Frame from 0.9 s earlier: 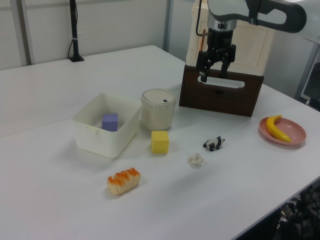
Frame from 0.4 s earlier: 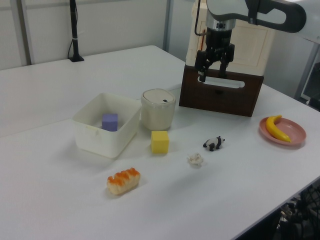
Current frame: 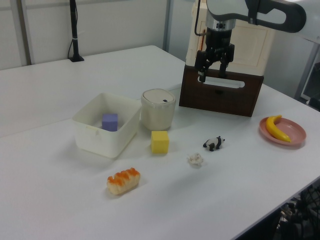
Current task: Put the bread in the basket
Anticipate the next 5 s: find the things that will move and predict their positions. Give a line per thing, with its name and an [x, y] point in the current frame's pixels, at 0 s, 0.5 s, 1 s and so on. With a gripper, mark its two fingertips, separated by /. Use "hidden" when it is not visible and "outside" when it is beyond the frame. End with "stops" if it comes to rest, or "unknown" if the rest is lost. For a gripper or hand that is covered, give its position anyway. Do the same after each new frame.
bread roll with orange topping: [123, 181] [123, 181] [123, 181] [123, 181] [123, 181] [123, 181] [123, 181] [123, 180] [120, 168] [113, 137] [108, 109]
gripper: [221, 75]/[203, 82] [200, 84]/[182, 91] [170, 105]/[155, 116] [144, 133]/[132, 147] [140, 152]/[142, 167] [139, 163]/[147, 180] [127, 165]/[136, 183] [127, 172]/[132, 182] [128, 169]/[129, 172] [122, 138]/[122, 141] [112, 109]/[110, 112]

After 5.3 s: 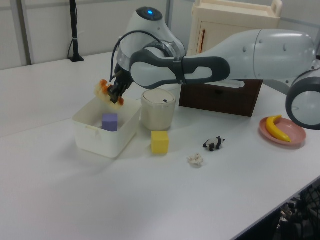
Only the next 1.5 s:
gripper: [117, 99]/[114, 102] [126, 90]/[113, 99] [167, 74]/[150, 84] [214, 71]/[196, 78]

